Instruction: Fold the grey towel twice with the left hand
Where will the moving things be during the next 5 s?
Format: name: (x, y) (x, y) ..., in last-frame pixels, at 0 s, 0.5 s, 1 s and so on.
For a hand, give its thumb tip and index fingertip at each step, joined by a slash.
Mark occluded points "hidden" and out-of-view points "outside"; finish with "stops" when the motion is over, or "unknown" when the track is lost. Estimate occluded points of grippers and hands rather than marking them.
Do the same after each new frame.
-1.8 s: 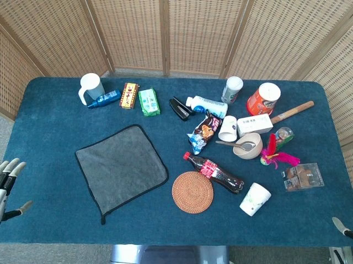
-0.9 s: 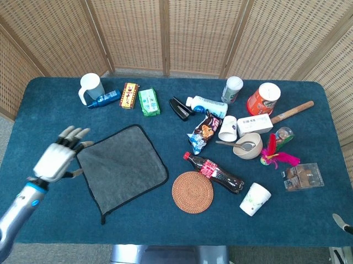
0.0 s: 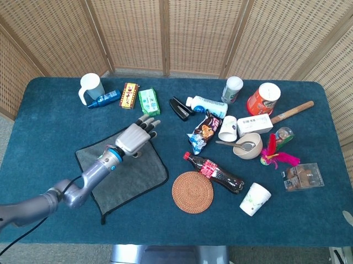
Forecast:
grey and blue towel: (121, 168) (121, 168) (121, 168) (121, 167) (121, 167) (120, 168) (118, 168) (114, 170) (111, 172) (109, 173) (107, 174)
left robot hand: (140, 154)/(156, 134) (148, 156)/(165, 138) (149, 156)/(165, 141) (151, 153)/(164, 141) (152, 151)/(160, 144) (146, 153)/(155, 145) (139, 155)/(149, 147) (128, 161)/(138, 153) (115, 171)/(126, 160) (103, 177)/(114, 166) (94, 183)/(105, 171)
right robot hand: (343, 211)/(352, 190) (350, 211)/(352, 193) outside outside outside outside outside outside (349, 214)/(352, 195) stops

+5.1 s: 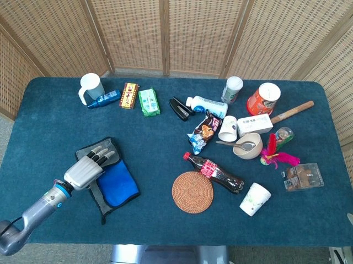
left robot hand: (92, 184)/(103, 172) (88, 189)/(100, 176) (86, 189)/(98, 175) (87, 189)/(103, 170) (90, 189)/(104, 172) (92, 185)/(108, 169) (95, 185)/(112, 169) (96, 185)/(110, 172) (95, 187)/(108, 174) (91, 189)/(104, 178) (86, 191)/(99, 179)

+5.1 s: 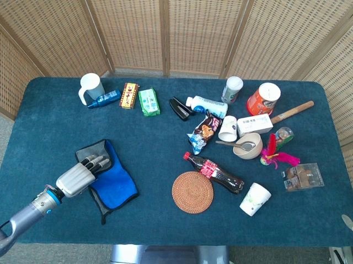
left robot hand: (85, 191)/(98, 179) (81, 189)/(92, 177) (85, 185)/(94, 175) (84, 179)/(94, 168) (101, 164)/(113, 149) (110, 160)/(124, 144) (113, 162)/(123, 150) (112, 163)/(119, 153) (104, 163)/(112, 153) (92, 164)/(102, 152) (82, 162)/(95, 147)

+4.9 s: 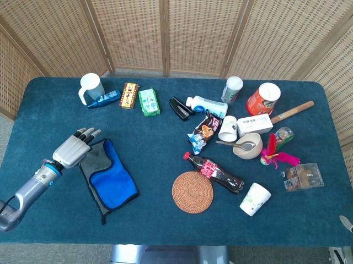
left robot hand: (81, 163)/(92, 149) (87, 159)/(108, 137) (101, 160)/(121, 140) (106, 162)/(120, 147) (108, 163)/(120, 151) (101, 165)/(113, 152) (82, 164)/(94, 151) (73, 166)/(84, 150) (69, 165)/(83, 144) (75, 170)/(86, 153) (89, 178)/(101, 164)

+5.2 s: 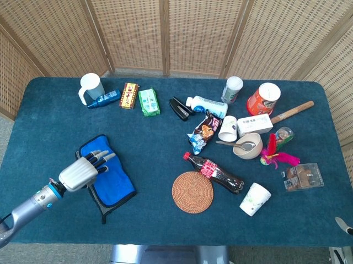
left robot hand: (94, 182)/(108, 169) (97, 197)/(111, 186) (100, 205)/(115, 194) (102, 208)/(117, 198) (102, 208)/(116, 198) (104, 208)/(117, 199) (103, 208)/(115, 199) (103, 209)/(114, 201) (102, 211)/(113, 202) (100, 210)/(111, 202) (98, 207)/(110, 198)

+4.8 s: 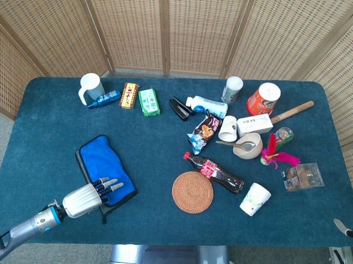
left robot hand: (98, 208)/(109, 200) (99, 205)/(113, 194) (100, 206)/(125, 188) (103, 204)/(127, 187) (107, 204)/(123, 192) (109, 204)/(122, 194) (109, 205)/(121, 195) (108, 206)/(120, 197) (105, 209)/(116, 200) (103, 210)/(114, 201) (102, 211)/(113, 202)

